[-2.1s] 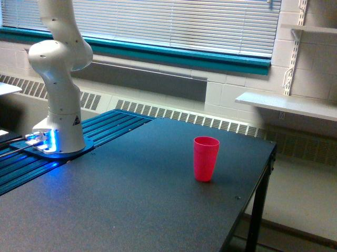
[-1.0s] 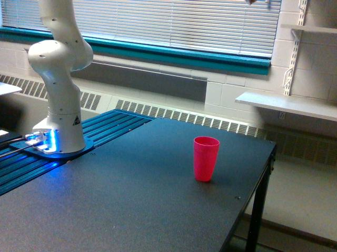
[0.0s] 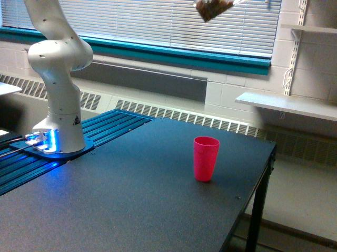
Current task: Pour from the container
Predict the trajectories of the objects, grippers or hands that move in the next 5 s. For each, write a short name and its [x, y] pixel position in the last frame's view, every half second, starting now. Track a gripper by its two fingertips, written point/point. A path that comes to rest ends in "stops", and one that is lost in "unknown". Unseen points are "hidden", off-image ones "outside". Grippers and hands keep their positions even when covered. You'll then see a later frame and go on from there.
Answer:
clear plastic cup: [217, 5] [212, 25] [204, 41] [200, 57] [196, 74] [193, 87] [191, 96] [192, 101] [192, 106] [192, 112] [191, 116]
white robot gripper: outside [205, 25]/[213, 29] [197, 41]/[206, 45] [193, 59]/[201, 60] [190, 77]/[198, 75] [187, 91]/[194, 87] [184, 100]/[192, 96] [186, 106]/[193, 101] [185, 110]/[193, 105] [185, 116]/[193, 110] [184, 121]/[192, 114]

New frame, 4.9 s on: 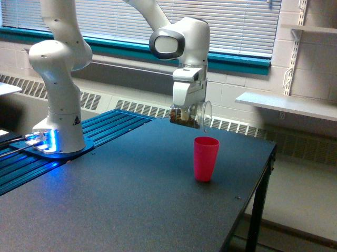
clear plastic cup: [191, 115] [192, 119] [194, 121] [195, 122] [195, 123] [194, 124] [193, 125] [194, 124] [195, 123] stops
white robot gripper: [184, 120]/[192, 113] [185, 124]/[192, 117] [187, 125]/[194, 118] [188, 126]/[195, 120] [188, 127]/[195, 121] [187, 129]/[193, 122] [186, 129]/[192, 123] [187, 128]/[193, 122] [188, 127]/[195, 121] stops

